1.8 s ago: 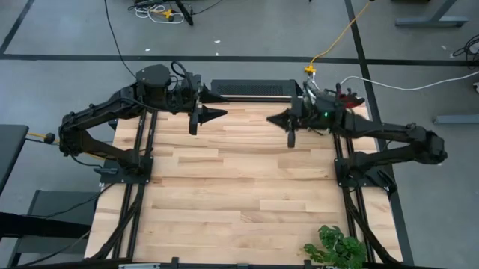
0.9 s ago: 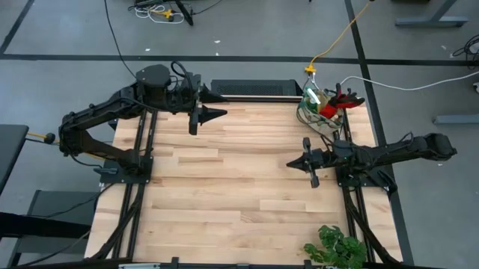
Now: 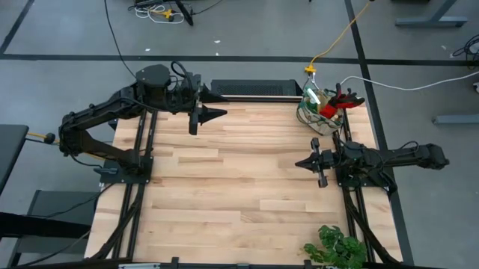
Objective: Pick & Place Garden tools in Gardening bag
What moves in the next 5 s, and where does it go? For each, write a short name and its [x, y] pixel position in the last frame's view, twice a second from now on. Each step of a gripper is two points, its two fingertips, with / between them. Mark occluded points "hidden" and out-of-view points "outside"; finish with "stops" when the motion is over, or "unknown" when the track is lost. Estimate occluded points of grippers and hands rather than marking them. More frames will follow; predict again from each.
robot's left gripper: [227, 100]/[227, 112] [227, 100]/[227, 112] [227, 100]/[227, 112] [227, 100]/[227, 112] [227, 100]/[227, 112] [227, 100]/[227, 112] [227, 110]/[227, 122] [214, 133]/[211, 145] [196, 144]/[192, 156] [179, 143]/[175, 156] [175, 145]/[171, 158]

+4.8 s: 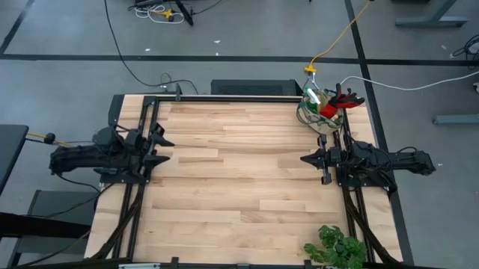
robot's left gripper: [176, 145]/[171, 158] [173, 144]/[169, 157] [180, 147]/[176, 158] [185, 152]/[182, 164] [189, 158]/[186, 169] stops

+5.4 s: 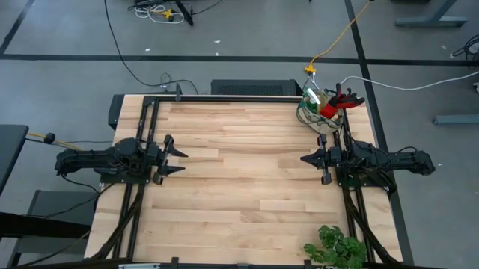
robot's left gripper: [188, 157]/[186, 169] [189, 157]/[186, 168] [189, 155]/[188, 164] [189, 156]/[188, 161] stops

